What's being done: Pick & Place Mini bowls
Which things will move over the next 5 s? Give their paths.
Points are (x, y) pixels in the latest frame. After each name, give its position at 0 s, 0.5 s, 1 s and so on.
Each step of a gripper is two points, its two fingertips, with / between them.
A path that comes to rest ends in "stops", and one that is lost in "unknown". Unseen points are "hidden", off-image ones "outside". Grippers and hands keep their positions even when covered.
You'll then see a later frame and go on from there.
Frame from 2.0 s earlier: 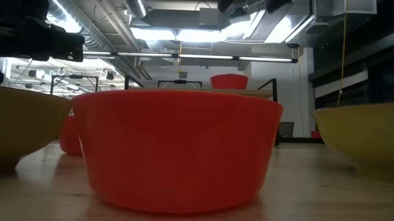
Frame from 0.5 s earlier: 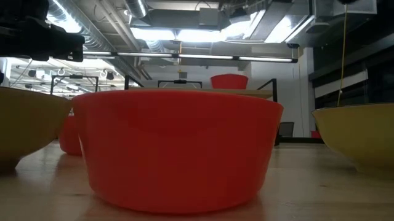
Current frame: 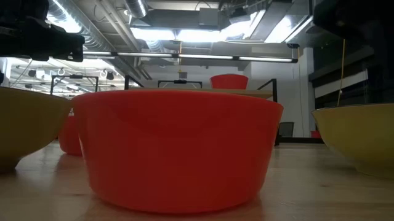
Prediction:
right gripper: (367, 77)/(393, 80) (372, 79)/(393, 82) (377, 77)/(393, 80) outside outside outside (376, 110)/(393, 113) (376, 110)/(393, 114) (378, 117)/(393, 120) (377, 110)/(393, 114) (373, 79)/(393, 83)

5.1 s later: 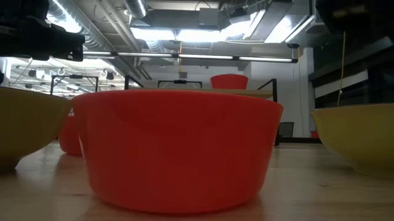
red plastic bowl: (177, 150) (177, 150) (177, 150) (177, 150) (177, 150) (177, 150) (177, 150) (177, 150) (158, 132) (154, 129) (135, 78)
right gripper: (372, 71)/(393, 76) (337, 25)/(391, 29) (308, 30)/(367, 26) (281, 41)/(342, 36) (258, 62)/(318, 66) (235, 82)/(294, 96) (234, 117)/(290, 130) (228, 130)/(273, 142) (236, 133)/(242, 138) (230, 132)/(234, 137) (213, 94)/(217, 99)

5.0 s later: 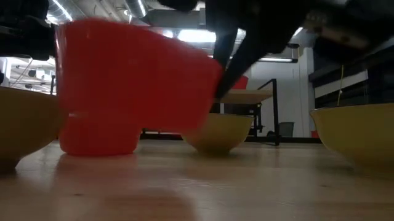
red plastic bowl: (135, 78) (147, 49) (158, 21) (173, 9) (194, 21) (214, 33) (221, 46) (225, 59) (228, 72) (229, 79) (228, 80)
right gripper: (213, 94)/(217, 99) outside outside outside outside (227, 30)/(230, 33) (230, 41)/(232, 43) (233, 54)/(236, 55) (237, 67)/(239, 68) (236, 71)/(239, 72) (237, 65)/(240, 65)

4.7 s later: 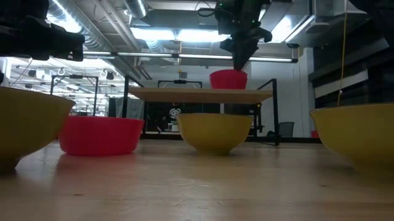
right gripper: (236, 72)/(239, 72) (237, 60)/(241, 60) (239, 47)/(243, 47) (259, 34)/(268, 31) (287, 28)/(302, 23) (340, 52)/(363, 47) (373, 80)/(393, 75) outside outside outside outside

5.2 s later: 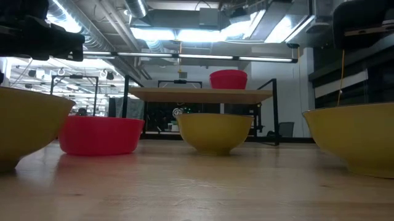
yellow bowl: (373, 138) (373, 138) (357, 130) (366, 133) (373, 136) (375, 137) (373, 136) (369, 134) (361, 126) (303, 66) (226, 14)

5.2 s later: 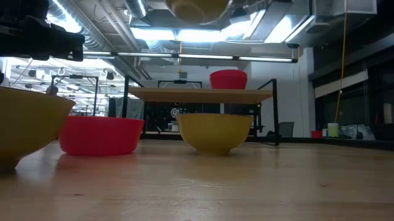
yellow bowl: (198, 2) (188, 8) (187, 18) (186, 28) (178, 42) (175, 62) (174, 63) (174, 63) (183, 21) hidden hidden
right gripper: outside (201, 0)/(204, 2) (198, 13)/(199, 16) (195, 26)/(197, 28) (186, 42)/(188, 44) (184, 62)/(185, 64) (184, 62)/(186, 64) (185, 61)/(187, 63) (198, 11)/(200, 14) outside outside

